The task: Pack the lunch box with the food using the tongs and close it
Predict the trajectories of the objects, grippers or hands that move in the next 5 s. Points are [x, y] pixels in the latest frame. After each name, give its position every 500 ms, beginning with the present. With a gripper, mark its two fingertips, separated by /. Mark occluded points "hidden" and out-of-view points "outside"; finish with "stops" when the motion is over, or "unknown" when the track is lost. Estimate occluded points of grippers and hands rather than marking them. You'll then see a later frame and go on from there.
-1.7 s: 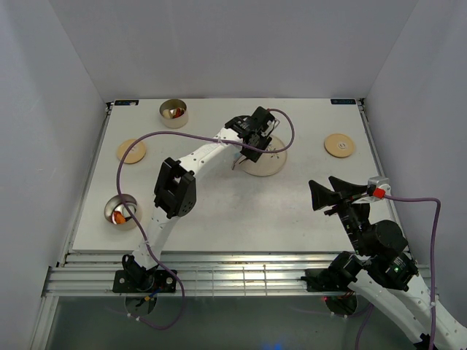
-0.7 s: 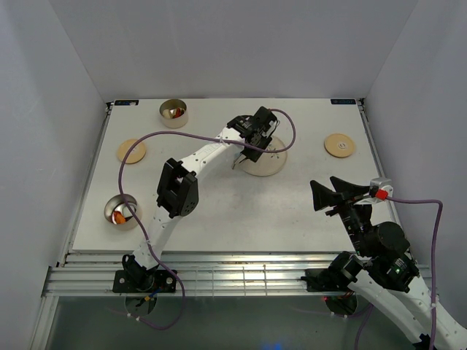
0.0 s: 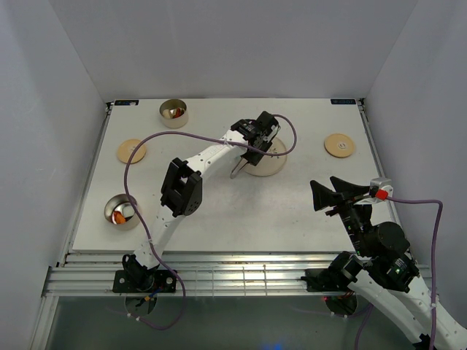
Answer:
metal tongs: [252, 150] [253, 149] [255, 146] [257, 143] [259, 143] [259, 145] [259, 148] [256, 154] [255, 154] [243, 157] [227, 164]
robot's left gripper: [243, 156]/[252, 162] [240, 161]/[248, 167] [242, 155]/[251, 162] [243, 154]/[253, 160] [246, 151]/[257, 157] [246, 153]/[257, 160] [247, 154]/[256, 160] [247, 155]/[255, 161] [244, 160]/[252, 166] [233, 159]/[244, 166] [211, 162]/[221, 166]

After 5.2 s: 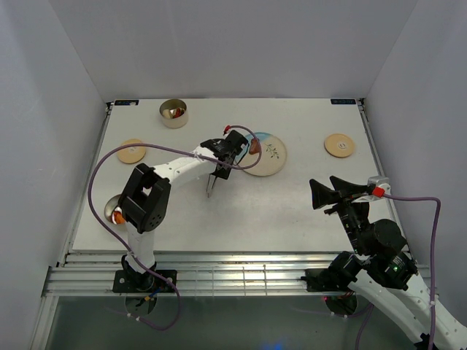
metal tongs: [223, 167] [217, 176] [214, 181] [211, 187] [210, 189] [209, 188] [207, 186] [215, 179] [231, 168] [246, 157] [257, 150]
robot's left gripper: [209, 170]/[218, 174] [205, 183]/[216, 186] [199, 186]/[215, 189] [197, 189]/[216, 191] [194, 194]/[215, 195] [195, 194]/[215, 195] [195, 195]/[213, 196] [200, 182]/[211, 182] [216, 147]/[226, 149] [236, 162]/[246, 167] [240, 158]/[251, 164]

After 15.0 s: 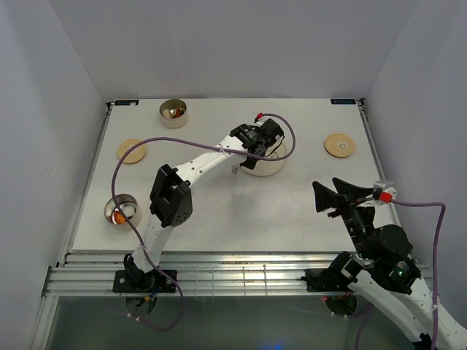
metal tongs: [255, 152] [233, 162] [220, 170] [215, 178] [212, 183] [210, 183] [208, 182] [206, 176] [217, 163] [242, 151] [263, 149]
robot's left gripper: [232, 158]/[242, 163] [211, 162]/[220, 165] [202, 178]/[212, 180] [200, 190]/[214, 192] [191, 194]/[213, 193] [194, 194]/[213, 193] [195, 191]/[212, 191] [196, 189]/[208, 190] [198, 158]/[209, 158] [220, 151]/[230, 153] [243, 155]/[252, 159]

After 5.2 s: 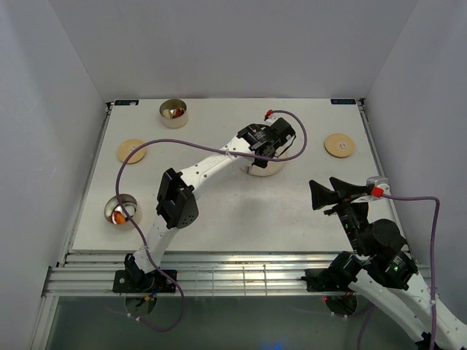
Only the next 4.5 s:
metal tongs: [269, 152] [271, 153] [272, 154] [274, 156] [274, 160] [274, 163] [272, 164] [270, 167] [267, 160] [263, 154]
robot's left gripper: [245, 157]/[254, 161] [246, 157]/[256, 161] [249, 158]/[258, 162] [250, 158]/[259, 162] [249, 163]/[258, 167] [249, 164]/[257, 168] [249, 167]/[256, 171] [247, 168]/[253, 172] [245, 159]/[257, 164] [245, 160]/[257, 165]

